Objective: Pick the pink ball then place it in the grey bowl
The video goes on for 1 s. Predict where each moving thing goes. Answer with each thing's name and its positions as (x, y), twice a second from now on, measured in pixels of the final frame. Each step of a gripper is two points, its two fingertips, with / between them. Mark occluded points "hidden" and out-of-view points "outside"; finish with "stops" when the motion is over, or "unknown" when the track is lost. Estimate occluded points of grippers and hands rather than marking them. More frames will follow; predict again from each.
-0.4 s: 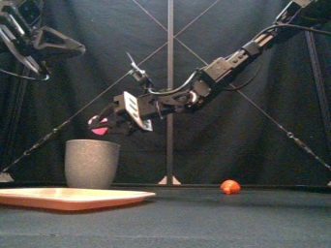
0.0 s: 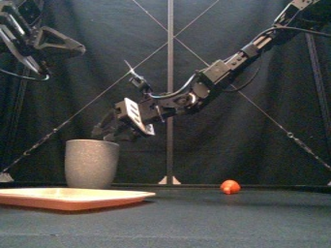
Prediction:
right gripper: (92, 134)/(104, 139) (113, 118)/(122, 124) (170, 67)/(171, 79)

